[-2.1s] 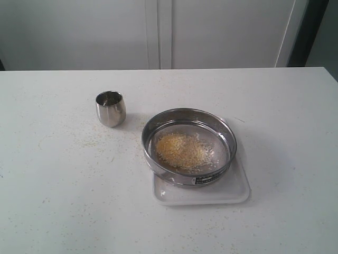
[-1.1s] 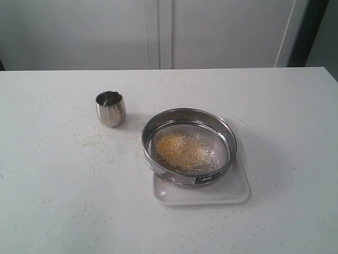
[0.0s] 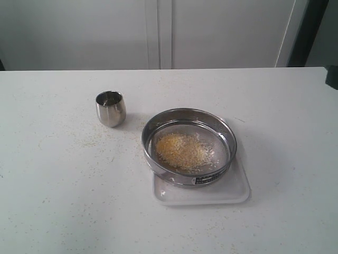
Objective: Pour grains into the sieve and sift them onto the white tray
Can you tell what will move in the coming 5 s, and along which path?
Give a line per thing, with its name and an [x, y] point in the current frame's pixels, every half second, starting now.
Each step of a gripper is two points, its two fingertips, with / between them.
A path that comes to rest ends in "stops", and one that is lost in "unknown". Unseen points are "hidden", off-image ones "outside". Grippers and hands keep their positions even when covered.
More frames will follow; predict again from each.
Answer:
round metal sieve: [189, 147] [189, 147] [189, 147] [189, 147] [189, 147] [189, 147] [189, 146] [191, 143] [192, 139] [193, 139] [194, 142]
robot's right gripper: outside [321, 59]/[321, 59] [279, 86]/[279, 86] [242, 115]/[242, 115] [233, 122]/[237, 122] [227, 132]/[239, 132] [225, 144]/[236, 143] [224, 148]/[233, 148] [228, 142]/[230, 142] [228, 133]/[230, 133] [231, 130]/[233, 130]

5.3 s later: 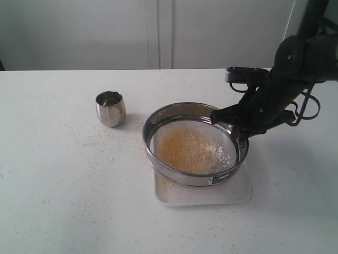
round metal sieve: [195, 144] [197, 130] [198, 135] [202, 147] [198, 131] [197, 147] [196, 138] [196, 140] stops
robot's right gripper: [234, 137]/[236, 137] [233, 126]/[235, 126] [238, 134]/[240, 134] [237, 136]/[240, 136] [235, 134]/[237, 134] [236, 137]/[238, 137] [240, 145]/[242, 145] [234, 133]/[236, 134] [246, 145]/[248, 145] [241, 146]/[244, 146] [231, 129]/[233, 129]

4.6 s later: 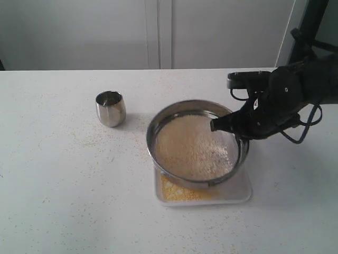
round metal sieve: [198, 143] [196, 140] [199, 143] [195, 144] [198, 145] [198, 145] [189, 111] [193, 109] [200, 124] [205, 137] [198, 128]
robot's right gripper: [239, 142]/[241, 142] [236, 135]/[238, 135] [231, 116]/[233, 116] [240, 149]/[242, 150] [230, 119]/[232, 119] [231, 126]/[233, 126] [240, 138]/[242, 138] [235, 113]/[237, 113] [247, 133]/[249, 133] [238, 123]/[240, 124] [240, 133]/[242, 133]

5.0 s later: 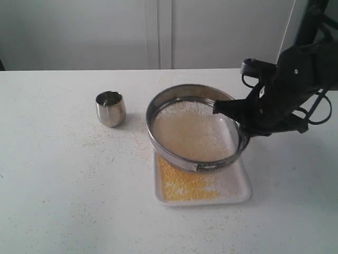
round metal sieve: [198, 128] [200, 139] [202, 149] [199, 160] [190, 142] [193, 154] [190, 139] [181, 139] [154, 137] [109, 159] [90, 177]
robot's right gripper: [240, 133]/[242, 133] [243, 138]/[245, 138] [238, 131]/[240, 132] [245, 158]/[247, 158] [231, 140]/[233, 140] [235, 149]/[237, 149] [230, 139]/[233, 139] [226, 138]/[228, 139] [199, 132]/[201, 132] [159, 146]/[161, 146] [135, 157]/[137, 157]

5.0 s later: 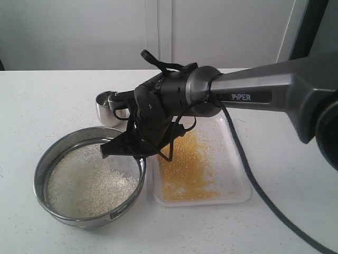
robot's right gripper: [135, 157]/[137, 157] [132, 160]/[134, 159] [129, 162]/[135, 160] [113, 139]/[132, 137] [134, 128]/[134, 128] [175, 110]/[175, 110] [236, 99]/[236, 99] [288, 98]/[288, 98] [319, 100]/[320, 100] outside outside

